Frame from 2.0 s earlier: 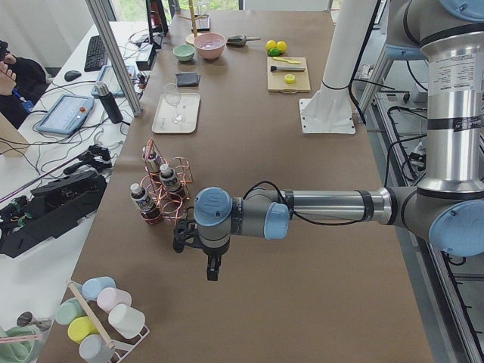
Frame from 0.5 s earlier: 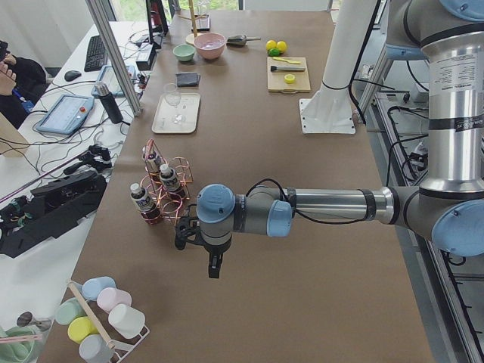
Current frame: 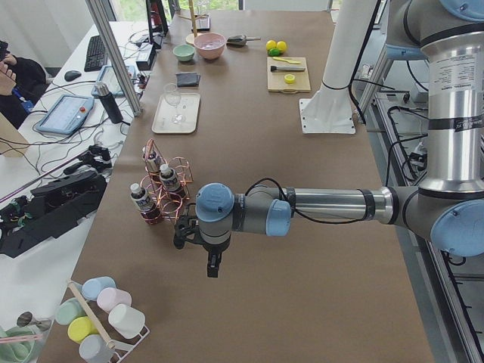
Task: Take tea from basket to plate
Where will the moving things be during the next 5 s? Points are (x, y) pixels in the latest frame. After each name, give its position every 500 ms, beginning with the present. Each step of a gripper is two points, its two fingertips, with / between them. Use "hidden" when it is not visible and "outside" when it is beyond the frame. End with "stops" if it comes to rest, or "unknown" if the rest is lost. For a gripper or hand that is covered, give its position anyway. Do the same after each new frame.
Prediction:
robot's left gripper: (214, 271)/(218, 243) (214, 271)/(218, 243) (211, 269)/(216, 241) (211, 268)/(216, 240) (211, 268)/(216, 240) (211, 268)/(216, 240) (211, 268)/(216, 241) (211, 268)/(216, 241) (196, 256)/(209, 232) (171, 239)/(196, 225) (149, 214)/(178, 204)

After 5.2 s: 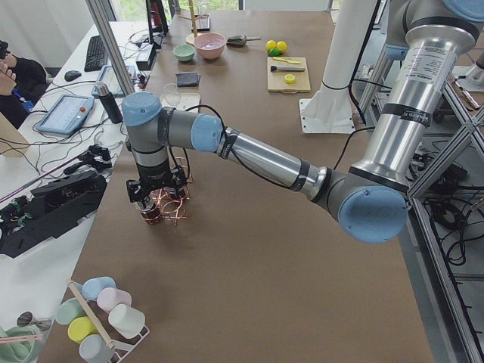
copper wire basket: (166, 189) (166, 189) (166, 189) (166, 189) (166, 189) (168, 188) (178, 183) (187, 159) (206, 146) (216, 137) (227, 128)
tea bottle with white cap: hidden hidden (154, 164) (154, 164) (154, 164) (156, 164) (163, 161) (170, 140) (191, 126) (203, 118) (215, 110)
tea bottle with white cap: (145, 204) (145, 204) (145, 204) (145, 204) (146, 204) (149, 204) (162, 201) (172, 179) (190, 162) (202, 152) (215, 142)
tea bottle with white cap: (172, 183) (172, 183) (172, 183) (172, 183) (173, 183) (175, 182) (185, 175) (195, 155) (214, 139) (225, 132) (236, 125)
robot's left gripper: (146, 207)/(176, 198) (140, 186)/(171, 181) (137, 159)/(166, 156) (140, 145)/(166, 144) (145, 152)/(169, 149) (152, 155)/(161, 154) (150, 148)/(157, 147) (169, 122)/(176, 121) (184, 100)/(191, 100) (204, 94)/(210, 93) (219, 91)/(225, 90)

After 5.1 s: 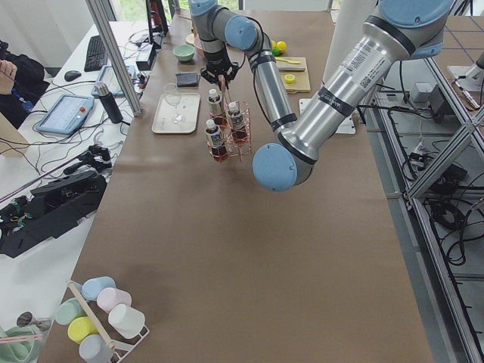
copper wire basket: (228, 127) (241, 119) (246, 116) stops
tea bottle with white cap: (217, 109) (230, 103) (234, 100) (235, 99) (236, 99) (236, 98) (236, 98) (236, 98) (236, 98) (234, 91) (231, 76)
tea bottle with white cap: (216, 141) (229, 132) (234, 128) (236, 127) stops
tea bottle with white cap: (237, 124) (249, 114) (253, 111) stops
robot's left gripper: (221, 90)/(227, 89) (231, 82)/(236, 81) (238, 76)/(244, 75) (240, 77)/(245, 75) stops
robot's right gripper: outside outside outside (251, 12)/(254, 6) (244, 27)/(247, 23) (237, 42)/(244, 37) (233, 63)/(243, 56) (225, 83)/(235, 75) (233, 90)/(241, 82) (235, 85)/(238, 82) (234, 60)/(238, 57)

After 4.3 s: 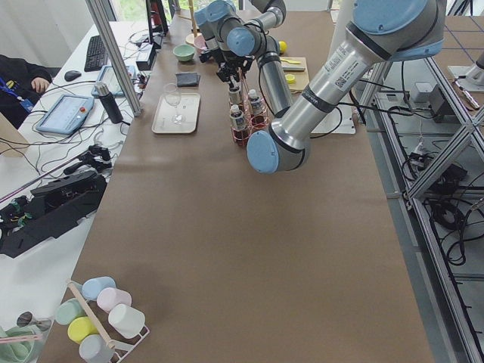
copper wire basket: (248, 115) (248, 115) (248, 115) (242, 114) (235, 114) (228, 119) (222, 147) (212, 173) (191, 194) (183, 197) (175, 200)
tea bottle with white cap: (236, 98) (233, 83) (230, 69) (214, 71) (196, 77) (182, 81) hidden hidden hidden hidden hidden
tea bottle with white cap: (239, 126) (239, 126) (239, 126) (233, 126) (226, 127) (220, 135) (214, 169) (201, 198) (175, 215) (166, 217) (156, 220)
tea bottle with white cap: (256, 109) (256, 109) (256, 109) (250, 109) (244, 109) (237, 115) (231, 143) (221, 169) (202, 190) (193, 193) (185, 196)
robot's left gripper: (240, 80)/(244, 79) (240, 80)/(244, 79) (240, 80)/(244, 79) (236, 79)/(241, 77) (227, 70)/(232, 69) (219, 83)/(225, 82) (209, 112)/(216, 110) (194, 144)/(202, 142) (181, 150)/(188, 150) (163, 158)/(170, 158) (152, 162)/(159, 163)
robot's right gripper: (234, 88)/(239, 84) (234, 75)/(238, 72) (235, 45)/(239, 43) (217, 47)/(221, 44) (191, 59)/(195, 57) (182, 67)/(184, 64) (182, 71)/(183, 68) (184, 71)/(184, 68) (186, 71)/(186, 68) (187, 72)/(186, 65) (189, 68)/(187, 59)

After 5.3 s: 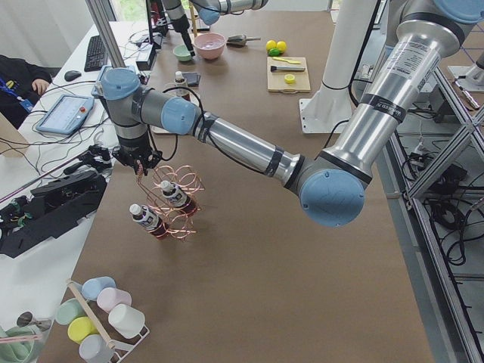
copper wire basket: (169, 202) (154, 203) (151, 203) (148, 202) stops
tea bottle with white cap: (149, 222) (131, 221) (130, 221) (130, 221) (129, 221) (129, 221) (128, 216) stops
tea bottle with white cap: (179, 198) (162, 200) (160, 199) (160, 198) (159, 197) stops
robot's left gripper: (140, 172)/(147, 173) (134, 177)/(141, 178) (127, 179)/(134, 179) (126, 178)/(133, 179) (126, 179)/(133, 180) (125, 179)/(133, 180) (115, 178)/(142, 178) (112, 182)/(142, 178) (121, 218)/(143, 199) (147, 251)/(153, 224) (183, 266)/(180, 239)
robot's right gripper: (195, 59)/(192, 50) (209, 45)/(205, 37) (231, 27)/(227, 20) (254, 8)/(252, 3) (264, 1)/outside (264, 0)/outside (254, 0)/outside outside stops

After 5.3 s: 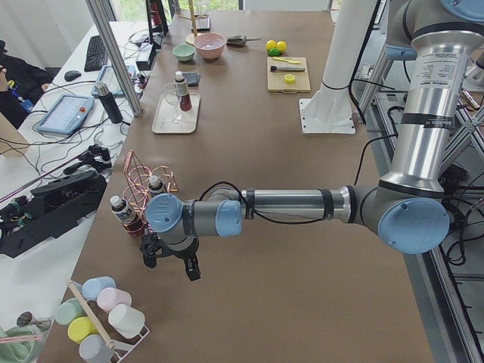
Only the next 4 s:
robot's left gripper: (196, 273)/(191, 247) (200, 276)/(195, 249) (217, 275)/(214, 247) (224, 287)/(224, 258) stops

